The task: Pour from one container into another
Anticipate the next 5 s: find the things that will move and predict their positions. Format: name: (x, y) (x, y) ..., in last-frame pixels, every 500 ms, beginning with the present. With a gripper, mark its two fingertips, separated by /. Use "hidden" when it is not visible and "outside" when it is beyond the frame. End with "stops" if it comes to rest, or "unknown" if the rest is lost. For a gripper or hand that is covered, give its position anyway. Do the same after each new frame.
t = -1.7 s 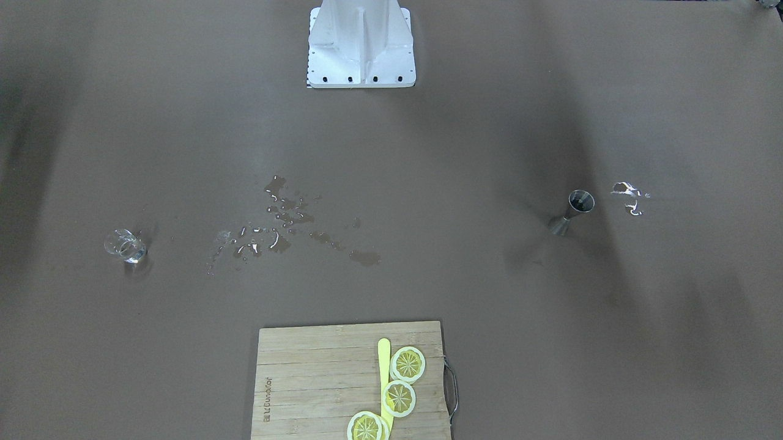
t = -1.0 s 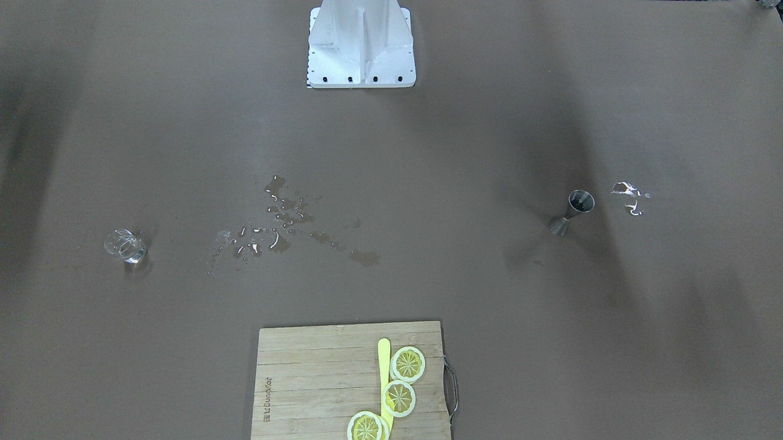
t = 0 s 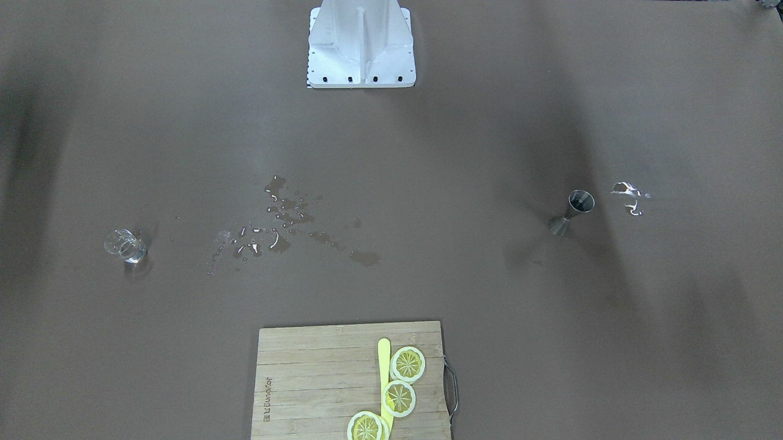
robot's left gripper: outside outside outside outside outside/(776, 204) (738, 187)/(702, 192) (653, 159)/(616, 165) (605, 144)/(573, 148) (578, 140)/(545, 142) (580, 145)/(543, 147) (574, 156)/(536, 157)
robot's right gripper: outside outside outside outside outside outside outside (6, 195)/outside (5, 187)/outside (1, 179)/outside (19, 185)/outside

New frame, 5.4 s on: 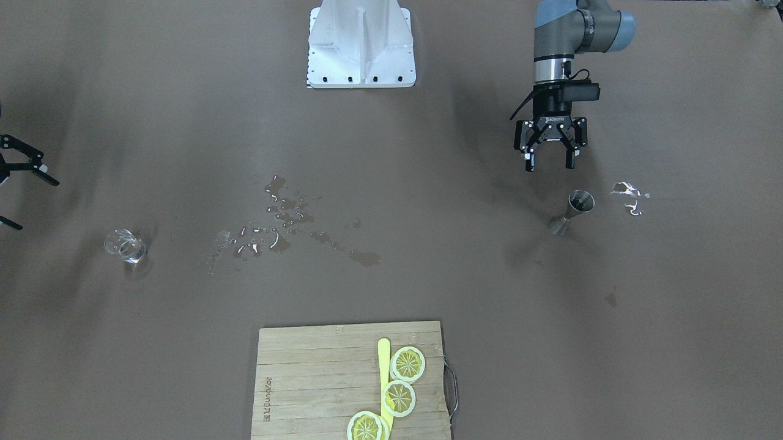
steel double-cone jigger: (573, 211) (573, 211) (573, 211) (573, 211) (573, 211) (573, 211) (573, 211) (573, 211) (574, 211) (576, 210) (554, 217)
robot's left gripper: (568, 170)/(531, 172) (582, 197)/(545, 202) (587, 212)/(548, 218) (589, 214)/(550, 219) (587, 208)/(548, 213) (589, 210)/(551, 215) (593, 215)/(558, 221) (587, 223)/(555, 228) (575, 230)/(565, 232) (577, 229)/(567, 230) (580, 240)/(569, 239)
robot's right gripper: (54, 186)/(20, 226) (77, 188)/(46, 228) (96, 206)/(66, 246) (116, 211)/(88, 252) (132, 219)/(106, 258) (138, 222)/(111, 261) (142, 224)/(115, 262) (145, 226)/(118, 263) (148, 230)/(123, 264) stops

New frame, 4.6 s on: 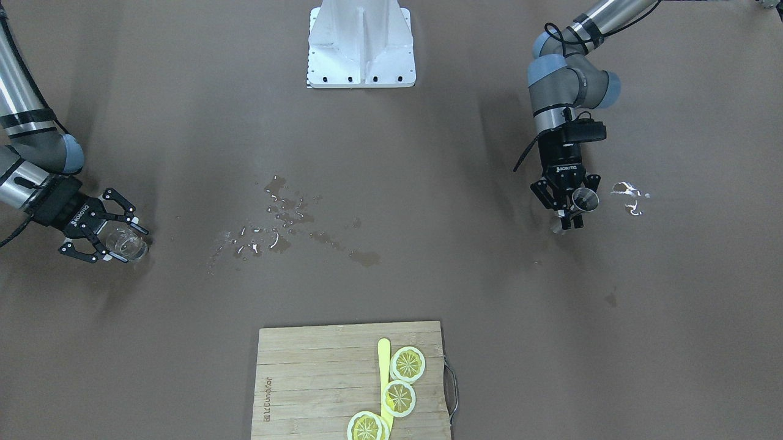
small clear glass cup: (127, 244) (128, 244) (127, 243) (124, 244) (118, 244) (112, 244) (106, 244) (102, 243) (98, 242) (96, 240) (103, 238)
steel double-cone jigger: (576, 210) (550, 218) (518, 224) (472, 227) (436, 219) (405, 207) (377, 193) (363, 173) (349, 153) (347, 153) (351, 160)
robot's left gripper: (578, 229)/(568, 230) (574, 242)/(563, 242) (517, 249)/(505, 246) (465, 250)/(455, 245) (440, 249)/(430, 243) (405, 235)/(396, 228) (369, 216)/(361, 209) (339, 175)/(334, 166) (334, 165)/(330, 157) (335, 169)/(330, 161) (344, 183)/(339, 175)
robot's right gripper: (146, 234)/(127, 261) (145, 236)/(127, 260) (144, 238)/(130, 258) (141, 240)/(125, 260) (135, 241)/(119, 262) (131, 240)/(114, 262) (124, 241)/(107, 264) (102, 249)/(83, 273) (112, 246)/(93, 271) (119, 234)/(102, 260) (120, 232)/(104, 258)

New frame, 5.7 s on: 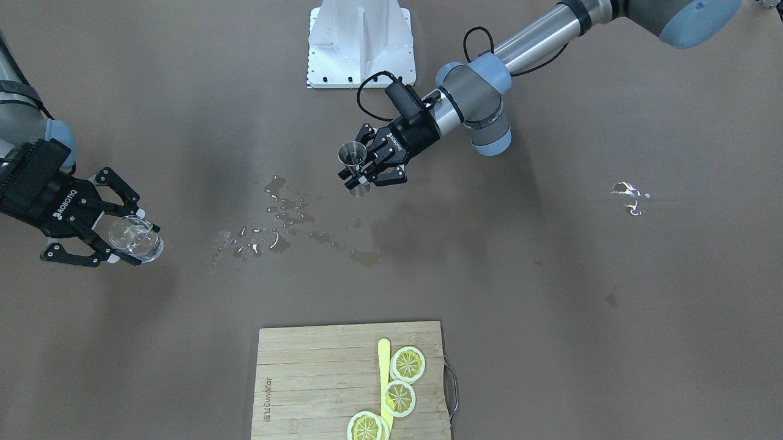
small clear glass cup: (136, 240) (155, 231) (172, 224) (184, 217) (197, 211) (210, 203) (225, 195) (240, 186) (255, 182) (270, 180) (283, 180)
robot's left gripper: (346, 187)/(341, 179) (348, 189)/(342, 181) (348, 190)/(343, 182) (348, 190)/(343, 182) (348, 190)/(343, 182) (349, 192)/(343, 184) (350, 195)/(345, 187) (353, 200)/(348, 192) stops
robot's right gripper: (156, 233)/(139, 261) (179, 223)/(164, 251) (189, 221)/(174, 249) (200, 220)/(187, 248) (213, 210)/(200, 239) (223, 196)/(211, 224) (232, 187)/(220, 215) (249, 184)/(241, 211) (258, 180)/(254, 206) (274, 180)/(271, 206) (291, 177)/(288, 204)

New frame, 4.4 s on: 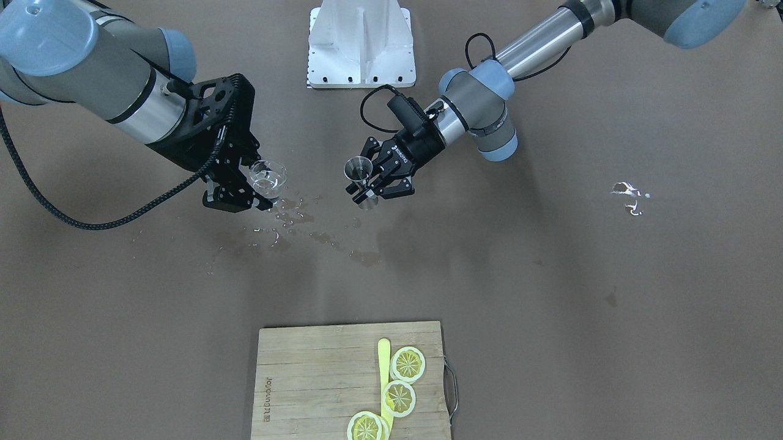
small clear glass cup: (268, 180) (281, 180) (294, 180) (300, 182) (302, 184) (308, 182) (314, 181) (316, 179) (318, 177) stops
robot's right gripper: (272, 180)/(269, 206) (288, 178)/(285, 204) (300, 178)/(297, 204) (299, 183)/(295, 209) (299, 183)/(297, 208) (303, 180)/(302, 205) (309, 179)/(308, 202) (312, 178)/(312, 201) stops

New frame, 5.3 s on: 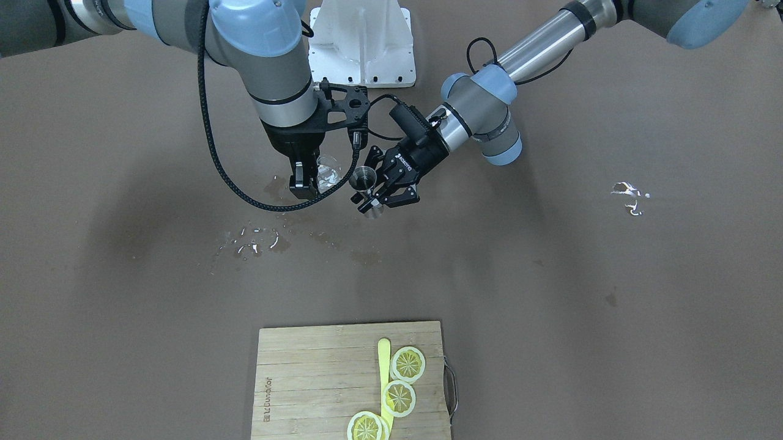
small clear glass cup: (323, 175) (327, 173) (331, 172) (334, 172) (333, 170) (336, 171) (336, 170) (337, 170) (340, 173) stops
robot's right gripper: (316, 173)/(314, 197) (317, 171)/(316, 195) (323, 172)/(322, 196) (324, 170)/(323, 195) (325, 167)/(322, 192) (328, 168)/(326, 193) (328, 163)/(325, 188) (328, 162)/(326, 187) (335, 165)/(332, 189) stops

